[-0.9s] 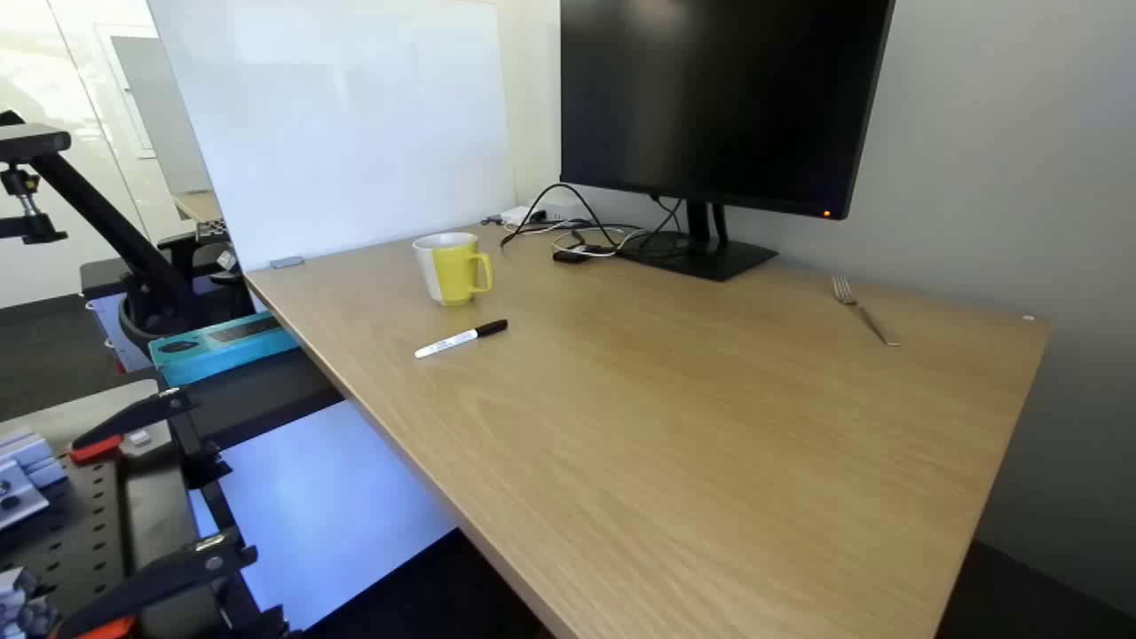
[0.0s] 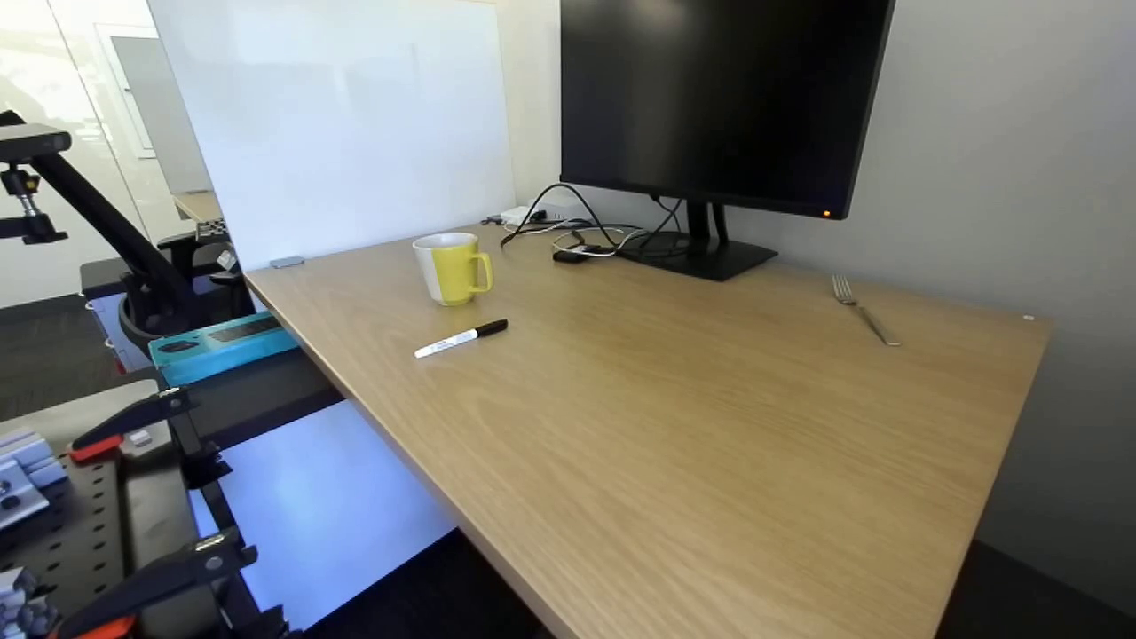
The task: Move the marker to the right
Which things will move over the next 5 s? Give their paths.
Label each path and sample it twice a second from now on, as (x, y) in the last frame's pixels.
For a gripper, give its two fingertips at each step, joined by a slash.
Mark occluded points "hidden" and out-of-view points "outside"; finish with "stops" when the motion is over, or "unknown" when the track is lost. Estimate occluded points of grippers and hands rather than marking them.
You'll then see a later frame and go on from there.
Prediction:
gripper: outside outside/(390, 24) (435, 109)/(411, 120) (445, 203)/(418, 202) (458, 270)/(429, 261) (476, 300)/(446, 287) (480, 319)/(449, 304) (474, 336)/(444, 318) (466, 340)/(448, 328) (461, 338)/(457, 335) (474, 325)/(470, 322)

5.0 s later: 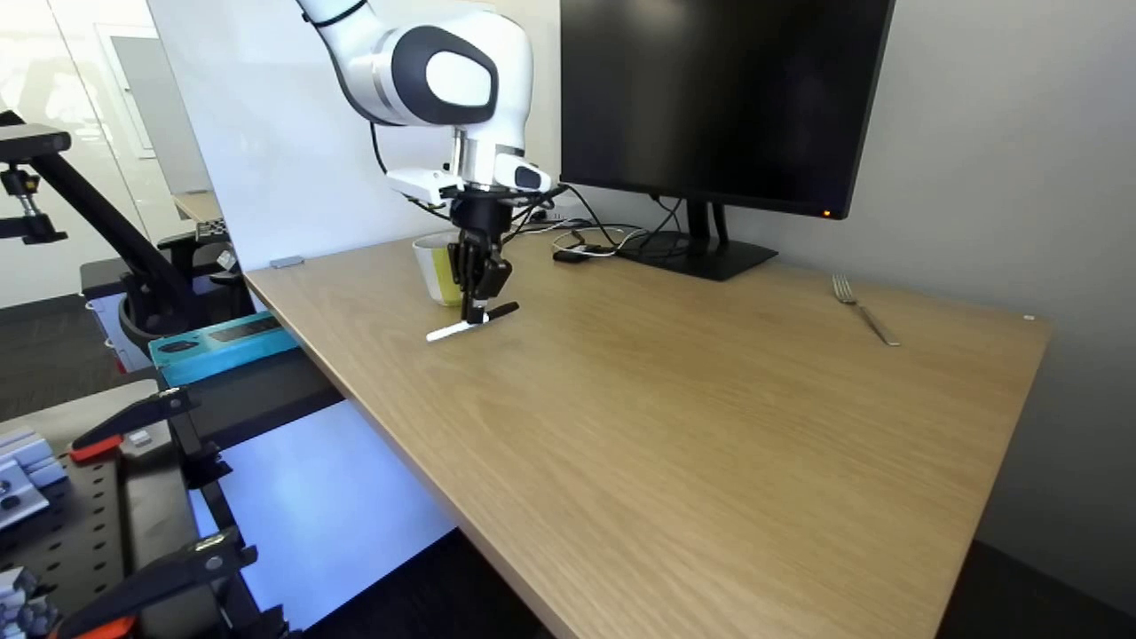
white marker with black cap: (474, 321) (531, 273) (570, 275) (620, 287) (647, 314) (644, 358) (651, 371) stops
gripper: (474, 325)/(470, 322) (540, 270)/(536, 268) (579, 273)/(574, 271) (629, 284)/(624, 281) (649, 317)/(644, 314) (643, 366)/(639, 361) (651, 376)/(647, 371) (651, 390)/(639, 376) (667, 311)/(636, 288) (557, 134)/(515, 139) (480, 107)/(442, 115)

